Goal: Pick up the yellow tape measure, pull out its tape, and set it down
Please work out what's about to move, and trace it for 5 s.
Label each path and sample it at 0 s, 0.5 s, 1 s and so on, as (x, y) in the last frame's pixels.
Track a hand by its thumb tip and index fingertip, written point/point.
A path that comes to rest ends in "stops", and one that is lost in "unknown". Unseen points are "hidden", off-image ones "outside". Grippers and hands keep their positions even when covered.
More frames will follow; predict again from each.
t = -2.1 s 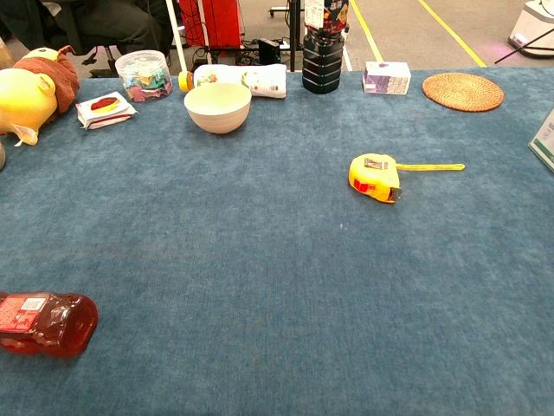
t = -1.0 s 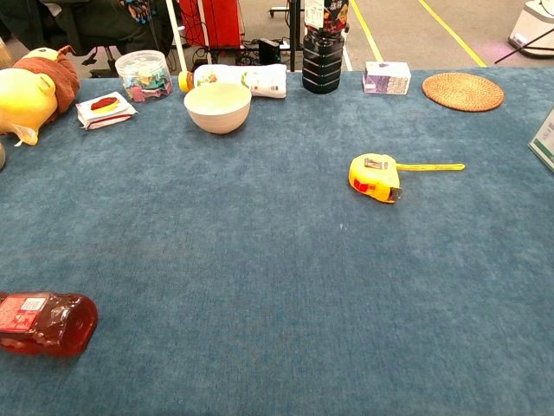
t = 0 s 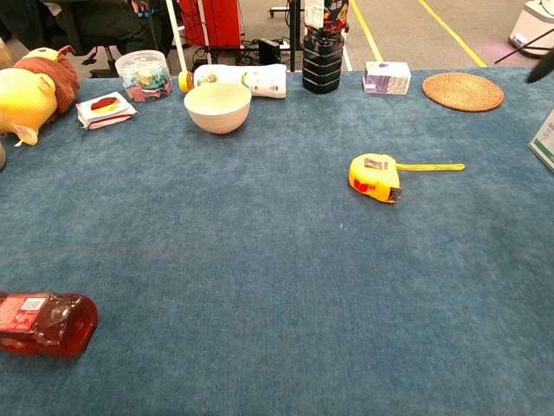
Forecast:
yellow tape measure: (376, 177) (376, 177) (376, 177) (376, 177) (376, 177) (376, 177) (386, 180) (395, 182) stops
right robot hand: (552, 139)/(529, 81) (451, 164)/(410, 116) (403, 166)/(367, 128) (358, 170)/(327, 138) (348, 178)/(321, 150) (362, 180)/(336, 156) (391, 179)/(367, 154) (421, 176)/(396, 151) (431, 179)/(401, 141) (422, 187)/(390, 142) (414, 192)/(386, 152)

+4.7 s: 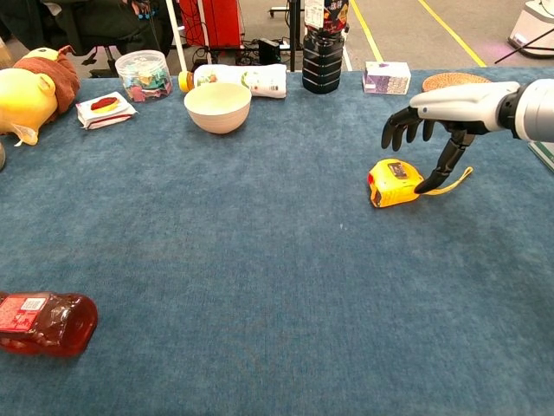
yellow tape measure: (396, 182) (396, 182) (396, 183) (392, 184) (393, 173) (404, 149) (416, 136) (411, 131) (391, 127) (371, 124) (352, 128)
left robot hand: outside outside outside outside outside outside outside (100, 137)/(96, 102) (185, 123)/(175, 92) (258, 118)/(243, 90) (278, 135)/(262, 106)
right robot hand: (416, 191)/(385, 146) (413, 193)/(387, 156) (407, 196)/(384, 160) (395, 197)/(378, 163) (396, 188)/(380, 152) (407, 164)/(392, 126) (418, 152)/(404, 112) (412, 146)/(402, 106) (390, 139)/(387, 101) (367, 134)/(370, 98) (347, 138)/(354, 101)

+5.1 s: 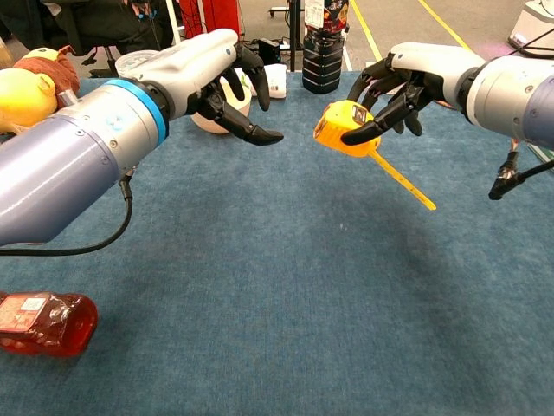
yellow tape measure: (348, 129) (338, 125) (333, 125) (333, 126) (337, 126) (341, 125) (341, 123) (344, 119) (347, 119) (360, 120) (379, 132)
left robot hand: (281, 137)/(265, 108) (302, 139)/(284, 112) (313, 132)/(294, 106) (318, 130)/(300, 103) (317, 124)/(299, 104) (319, 123)/(301, 106) (319, 122)/(303, 107) (309, 103)/(302, 98) (304, 96)/(297, 95) (279, 92)/(273, 90) (231, 99)/(228, 95)
right robot hand: (344, 139)/(351, 102) (333, 133)/(343, 99) (326, 134)/(337, 98) (324, 136)/(335, 99) (329, 134)/(340, 99) (333, 133)/(342, 98) (334, 131)/(343, 96) (339, 127)/(349, 93) (343, 127)/(353, 92) (355, 129)/(363, 93) (377, 144)/(378, 105)

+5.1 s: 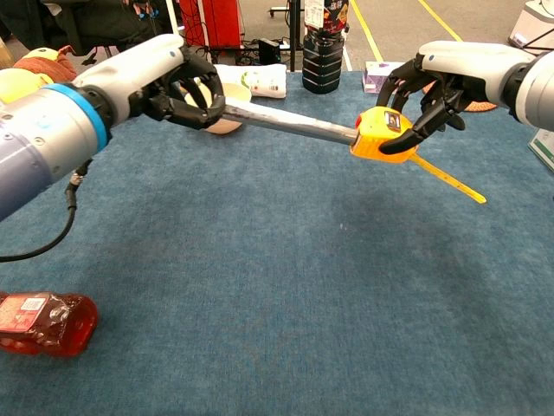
yellow tape measure: (383, 135) (402, 143) (435, 146) (447, 147) (449, 145) (442, 143) (435, 138) (441, 143) (453, 168) (460, 186) (453, 198)
left robot hand: (221, 101)/(218, 96) (143, 107)/(142, 99) (65, 106)/(73, 101) (24, 112)/(35, 107) (64, 111)/(74, 106) (161, 120)/(167, 108) (261, 151)/(261, 120) (218, 120)/(222, 68) (110, 102)/(118, 46) (81, 120)/(92, 65) (66, 130)/(76, 75)
right robot hand: (382, 148)/(381, 108) (400, 158)/(396, 116) (434, 161)/(427, 120) (445, 162)/(438, 121) (448, 160)/(441, 119) (441, 157)/(435, 117) (435, 153)/(428, 111) (441, 158)/(434, 117) (452, 184)/(442, 145) (462, 202)/(448, 163) (467, 192)/(453, 159)

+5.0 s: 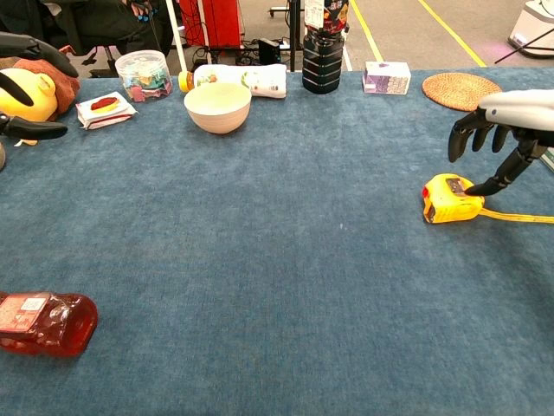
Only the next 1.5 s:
right robot hand: (467, 192)/(453, 159) (499, 126)/(521, 117) outside outside

